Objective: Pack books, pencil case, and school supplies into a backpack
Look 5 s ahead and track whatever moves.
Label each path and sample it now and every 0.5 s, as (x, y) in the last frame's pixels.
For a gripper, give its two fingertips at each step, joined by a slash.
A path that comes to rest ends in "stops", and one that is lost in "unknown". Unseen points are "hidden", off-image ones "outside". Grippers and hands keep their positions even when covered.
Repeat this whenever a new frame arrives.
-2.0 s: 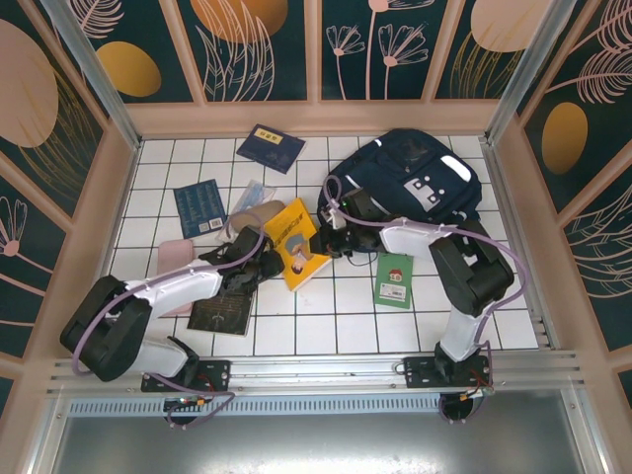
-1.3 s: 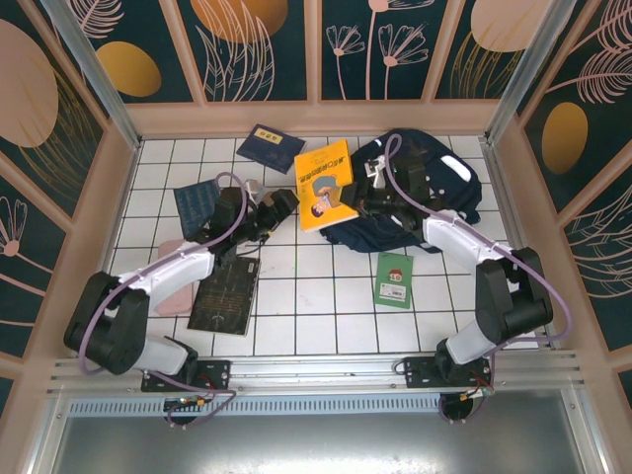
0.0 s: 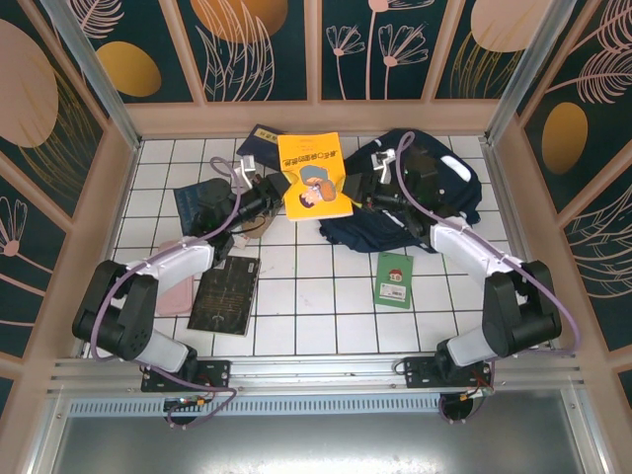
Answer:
yellow book: (315, 177) (301, 191) (291, 200) (289, 202) (289, 205) (307, 197) (354, 184) (375, 178) hidden hidden hidden
navy backpack: (400, 192) (400, 192) (400, 191) (402, 190) (396, 190) (378, 189) (375, 185) (373, 185) (378, 186) (388, 192) (397, 198)
left gripper: (293, 179)/(293, 186) (283, 191)/(282, 197) (276, 200)/(275, 206) (274, 202)/(273, 208) (275, 205)/(274, 211) (291, 194)/(290, 199) (340, 182)/(339, 188) (364, 179)/(363, 185) (371, 180)/(370, 187) (342, 164)/(346, 176) (301, 173)/(307, 186)
right gripper: (337, 185)/(340, 192) (344, 202)/(348, 209) (349, 213)/(353, 220) (350, 213)/(354, 219) (349, 193)/(353, 198) (358, 164)/(360, 170) (366, 150)/(368, 156) (375, 143)/(376, 149) (384, 144)/(385, 150) (388, 155)/(389, 161) (378, 166)/(378, 174)

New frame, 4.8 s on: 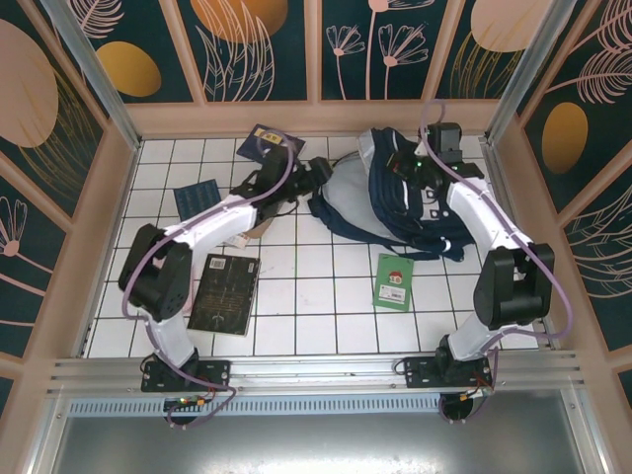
black book: (224, 294) (224, 294) (224, 294) (249, 283) (254, 281) (259, 279) (265, 276) (269, 271) (268, 265) (268, 261) (268, 258)
navy backpack: (393, 196) (403, 203) stops
left gripper: (324, 160)/(330, 174) (266, 191)/(271, 205) (241, 248)/(246, 262) (257, 254)/(255, 269) (255, 258)/(253, 273) (253, 262)/(251, 277) (252, 267)/(250, 280) (256, 263)/(253, 279) (262, 258)/(259, 269) (260, 258)/(257, 266) (261, 256)/(258, 263)
right gripper: (388, 160)/(389, 166) (363, 174)/(361, 186) (325, 189)/(324, 204) (312, 198)/(313, 212) (305, 217)/(306, 230) (298, 236)/(299, 247) (290, 255)/(292, 265) (290, 254)/(292, 264) (293, 245)/(295, 255) (307, 221)/(310, 233) (342, 198)/(349, 206)

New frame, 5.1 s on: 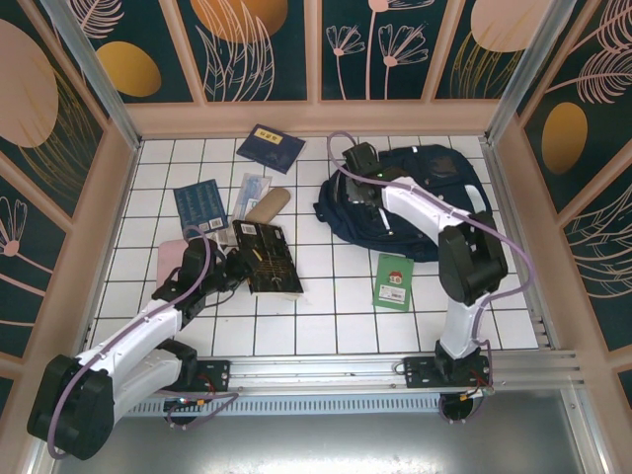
black book: (268, 258) (269, 255) (270, 253) (270, 254) (277, 232) (301, 203) (340, 193) (370, 190) hidden hidden hidden
navy backpack: (404, 203) (404, 203) (404, 203) (404, 203) (404, 203) (394, 199) (385, 196) (379, 195) (378, 195) (380, 196) (379, 201)
left gripper: (261, 256)/(258, 263) (262, 253)/(259, 259) (263, 251)/(260, 258) (263, 252)/(260, 259) (269, 230)/(267, 237) (293, 201)/(292, 208) (331, 192)/(330, 199) (363, 191)/(362, 198) (372, 190)/(371, 198) (364, 186)/(365, 198) (333, 177)/(337, 191)
right gripper: (349, 194)/(357, 200) (347, 199)/(356, 206) (343, 204)/(352, 210) (341, 208)/(347, 212) (345, 202)/(350, 206) (352, 171)/(355, 177) (359, 158)/(361, 164) (365, 153)/(366, 159) (368, 153)/(369, 159) (371, 158)/(372, 164) (370, 167)/(371, 172)

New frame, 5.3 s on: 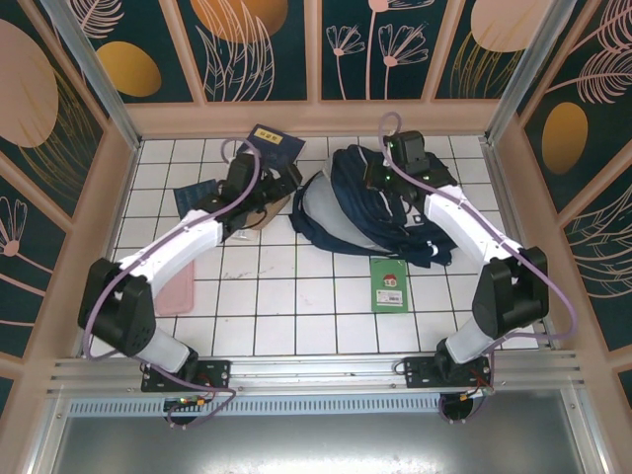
blue book with barcodes: (200, 208) (200, 208) (200, 208) (210, 215) (231, 240) (239, 263) (239, 263) (237, 259) (236, 254) (238, 244) (257, 205)
tan glasses case: (268, 208) (268, 208) (268, 208) (272, 208) (278, 209) stops
clear plastic stationery pouch: (250, 206) (250, 206) (250, 206) (253, 210) (261, 222) (265, 233) (263, 232) (262, 230) stops
left gripper: (294, 167)/(300, 181) (250, 176)/(256, 189) (207, 199)/(209, 211) (224, 210)/(225, 221) (244, 236)/(244, 247) (246, 260)/(245, 271) (234, 269)/(233, 281) (232, 272)/(230, 283) (232, 273)/(229, 283) (232, 267)/(231, 278) (237, 231)/(242, 243)
right gripper: (365, 175)/(366, 181) (339, 174)/(339, 189) (305, 186)/(305, 203) (293, 195)/(293, 210) (286, 201)/(286, 215) (274, 217)/(275, 231) (260, 242)/(262, 254) (255, 243)/(259, 256) (252, 243)/(257, 256) (246, 253)/(251, 260) (267, 220)/(270, 226)

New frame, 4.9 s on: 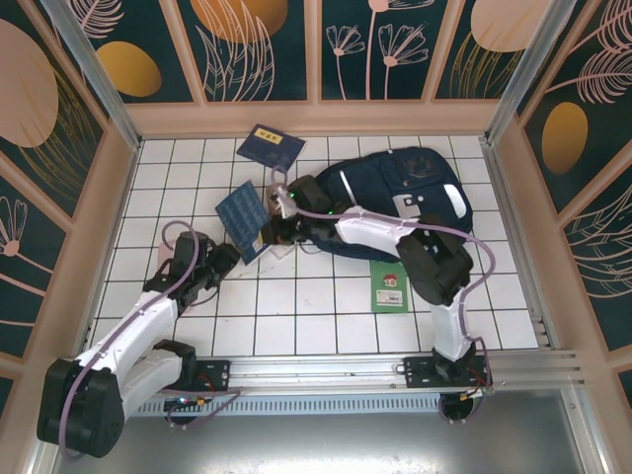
blue book with barcodes: (248, 222) (264, 185) (268, 174) (270, 176) (270, 185) (270, 186) (274, 188) (301, 198) (348, 180) hidden hidden
left gripper: (233, 247)/(237, 260) (250, 202)/(253, 215) (262, 187)/(262, 196) (263, 189)/(262, 195) (261, 194)/(260, 200) (262, 195)/(261, 201) (266, 197)/(265, 203) (291, 202)/(290, 208) (340, 184)/(339, 190) (369, 186)/(368, 194) (371, 183)/(371, 195)
right gripper: (258, 235)/(262, 241) (275, 201)/(278, 207) (281, 192)/(284, 199) (302, 194)/(305, 202) (329, 201)/(334, 211) (325, 210)/(331, 217) (327, 211)/(332, 215) (353, 168)/(356, 174) (370, 153)/(371, 159) (376, 147)/(377, 153) (381, 148)/(382, 154)

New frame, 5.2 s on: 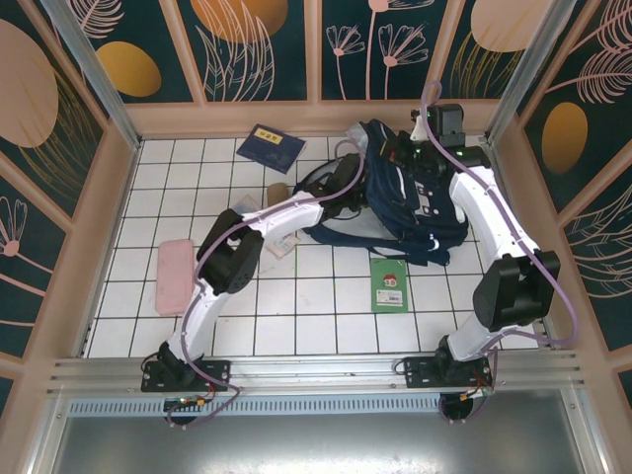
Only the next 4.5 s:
navy notebook with yellow label: (271, 148) (271, 148) (271, 148) (271, 148) (271, 151) (271, 172) (259, 218) (257, 227) stops
tan glasses case: (280, 206) (280, 206) (280, 206) (280, 206) (280, 206) (283, 220) (283, 254) (282, 260) stops
clear plastic stationery pouch: (264, 226) (264, 226) (264, 226) (264, 226) (264, 226) (261, 231) (256, 273) (254, 280) stops
left gripper: (371, 182)/(372, 196) (337, 167)/(340, 180) (299, 151)/(304, 163) (292, 141)/(294, 153) (286, 149)/(286, 160) (274, 183)/(274, 193) (255, 233)/(255, 243) (252, 220)/(253, 232) (248, 218)/(249, 230) (244, 219)/(245, 230)
right gripper: (382, 148)/(383, 154) (370, 156)/(369, 166) (356, 164)/(353, 179) (333, 172)/(331, 187) (324, 172)/(323, 188) (314, 172)/(313, 188) (271, 187)/(272, 203) (274, 203)/(276, 217) (273, 210)/(276, 222) (271, 215)/(274, 226)

